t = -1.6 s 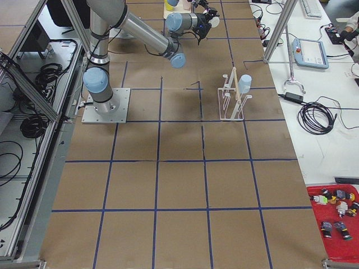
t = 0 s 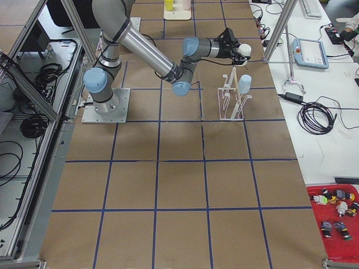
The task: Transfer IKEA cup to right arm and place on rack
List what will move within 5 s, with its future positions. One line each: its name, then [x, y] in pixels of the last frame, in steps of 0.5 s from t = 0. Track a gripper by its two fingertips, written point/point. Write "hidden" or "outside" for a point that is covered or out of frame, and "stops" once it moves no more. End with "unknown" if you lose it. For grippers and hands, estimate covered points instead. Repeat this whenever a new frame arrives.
white cup: [243, 53] [253, 71] [259, 84] [257, 87] [255, 90] [251, 96] [247, 101] stops
robot's left gripper: [228, 1]/outside [219, 8]/[223, 12] outside/[210, 4] outside outside outside stops
robot's right gripper: [247, 48]/[251, 58] [259, 65]/[263, 75] [264, 81]/[268, 90] [263, 84]/[266, 93] [259, 86]/[263, 95] [258, 86]/[261, 95] [256, 84]/[260, 97] [258, 75]/[263, 87] [255, 67]/[260, 80] [242, 60]/[245, 75] [218, 60]/[218, 75]

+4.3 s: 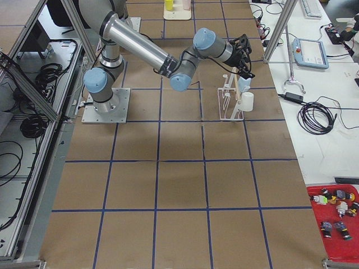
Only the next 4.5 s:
robot's right gripper: [250, 62]/[254, 77] [231, 61]/[232, 76] [203, 54]/[203, 68] [192, 42]/[193, 54] [191, 37]/[191, 49] [192, 34]/[192, 45] stops

